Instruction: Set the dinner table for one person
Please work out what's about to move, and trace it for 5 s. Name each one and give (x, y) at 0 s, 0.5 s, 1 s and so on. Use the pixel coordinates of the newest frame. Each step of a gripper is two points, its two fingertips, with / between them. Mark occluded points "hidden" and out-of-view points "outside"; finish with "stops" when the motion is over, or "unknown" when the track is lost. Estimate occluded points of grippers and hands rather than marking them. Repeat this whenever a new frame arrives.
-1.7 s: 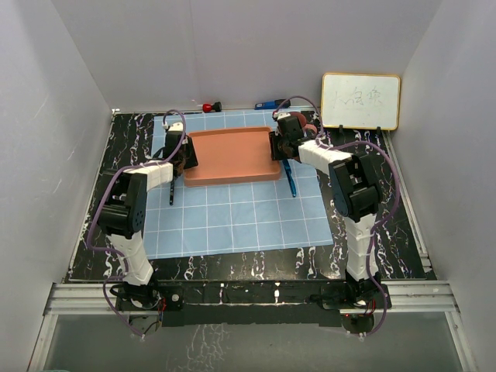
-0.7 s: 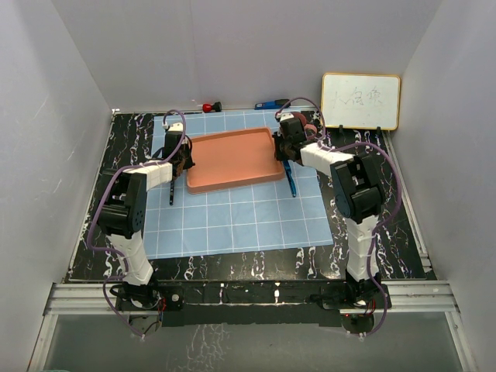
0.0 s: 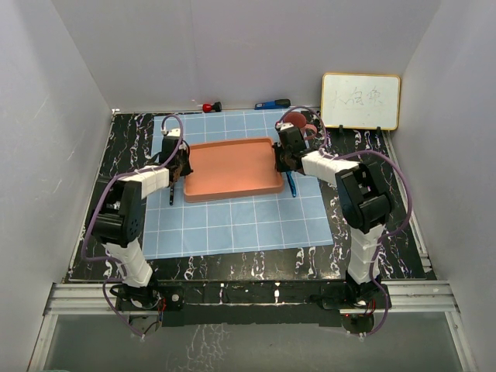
robot's left gripper: (185, 167)/(187, 167) (184, 170)/(186, 169) (180, 171)/(194, 168) (179, 166)/(194, 164) (171, 167)/(188, 164) (153, 167)/(178, 159) (148, 168)/(172, 158) (149, 169)/(174, 160) stops
robot's right gripper: (276, 167)/(279, 167) (275, 170)/(278, 170) (272, 173)/(278, 172) (272, 166)/(279, 165) (282, 155)/(289, 154) (304, 170)/(306, 170) (304, 182)/(306, 181) (299, 182)/(301, 182) (296, 185)/(298, 185) (295, 185)/(297, 185) (298, 182)/(306, 182)

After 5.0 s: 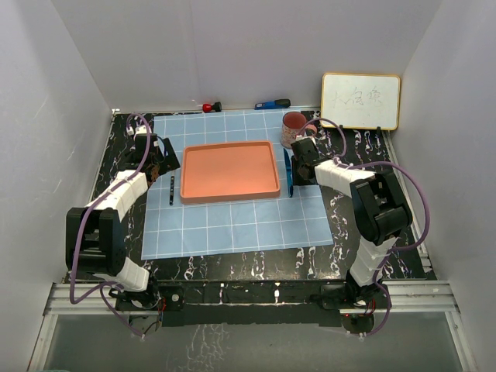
robot's left gripper: (148, 172)/(173, 162) (142, 173)/(167, 163) (133, 163)/(156, 152) (157, 142)/(158, 141) (161, 132)/(162, 132) (167, 133)/(168, 133) (169, 133)/(169, 133) (170, 132)/(171, 132) (171, 130)/(172, 129) stops
robot's right gripper: (298, 182)/(306, 181) (301, 179)/(308, 179) (306, 179)/(308, 179) (305, 193)/(308, 193) (306, 198)/(308, 198) (306, 204)/(308, 204) (305, 209)/(307, 209) (302, 209)/(304, 209) (290, 208)/(292, 208) (280, 206)/(282, 206) (281, 208)/(283, 207)

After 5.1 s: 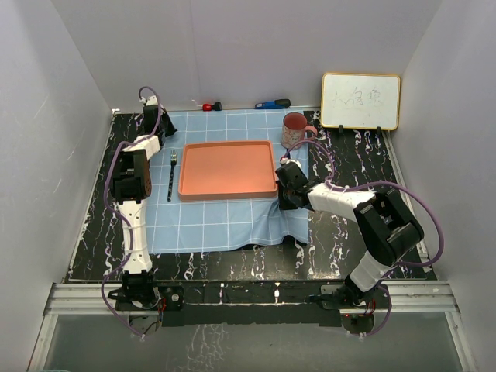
robot's left gripper: (174, 128)/(175, 127) (174, 128)/(175, 128) (172, 130)/(174, 130) (163, 136)/(178, 133) (156, 135)/(173, 131) (149, 143)/(167, 138) (139, 145)/(164, 138) (139, 153)/(164, 146) (135, 145)/(161, 135) (146, 150)/(170, 139) (152, 157)/(175, 146)
robot's right gripper: (281, 208)/(283, 207) (284, 210)/(286, 210) (288, 211)/(294, 211) (293, 213)/(303, 212) (296, 214)/(305, 213) (296, 214)/(304, 213) (304, 212)/(313, 211) (307, 210)/(322, 209) (304, 167)/(320, 167) (300, 163)/(315, 162) (286, 181)/(298, 180)

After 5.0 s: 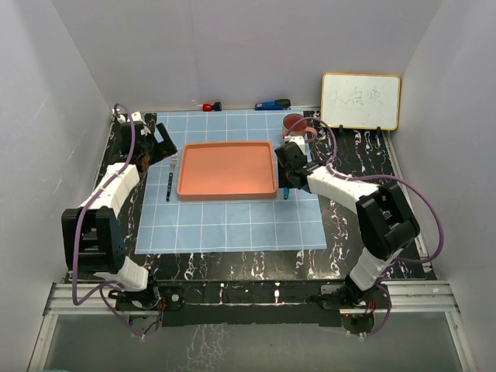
robot's left gripper: (152, 157)/(175, 146) (150, 160)/(174, 149) (148, 162)/(172, 151) (146, 163)/(170, 153) (145, 163)/(170, 153) (145, 164)/(169, 154) (146, 164)/(170, 154) (148, 164)/(172, 154) (149, 166)/(173, 157) stops
robot's right gripper: (286, 182)/(297, 181) (282, 190)/(293, 189) (282, 189)/(291, 189) (287, 191)/(293, 190) (288, 192)/(294, 192) (289, 191)/(302, 189) (277, 145)/(291, 142) (287, 125)/(300, 122) (283, 124)/(295, 121) (282, 127)/(289, 125) (285, 123)/(287, 123)

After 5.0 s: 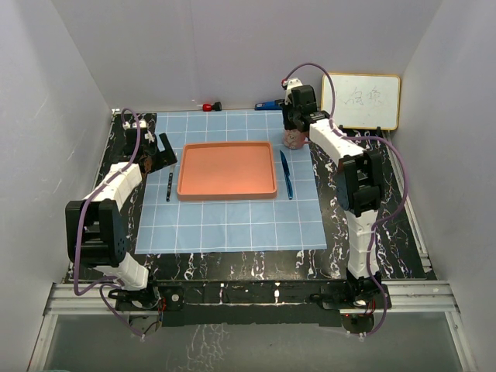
pink mug: (295, 132) (294, 130) (294, 129) (295, 131) (296, 132) (297, 130) (296, 126) (291, 124) stops
robot's right gripper: (285, 122)/(287, 122) (283, 119)/(285, 118) (282, 117)/(285, 117) (285, 128)/(289, 127) (286, 127)/(290, 126) (290, 124)/(293, 123) (287, 121)/(290, 120) (280, 119)/(283, 118) (279, 120)/(282, 119) (274, 121)/(280, 119) (272, 119)/(281, 117)

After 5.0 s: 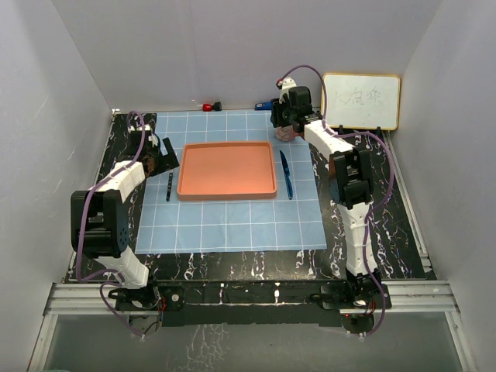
robot's left gripper: (153, 173)/(177, 164) (153, 173)/(177, 164) (151, 170)/(175, 161) (130, 154)/(157, 144) (108, 154)/(137, 145) (123, 158)/(150, 147) (128, 160)/(154, 148) (130, 162)/(156, 150) (137, 166)/(163, 155) (138, 162)/(164, 153) (138, 161)/(164, 151)
robot's right gripper: (272, 119)/(281, 117) (270, 117)/(281, 114) (272, 95)/(285, 92) (306, 111)/(333, 108) (313, 137)/(339, 138) (306, 150)/(334, 152) (306, 149)/(334, 150) (305, 149)/(333, 150) (303, 151)/(331, 152) stops

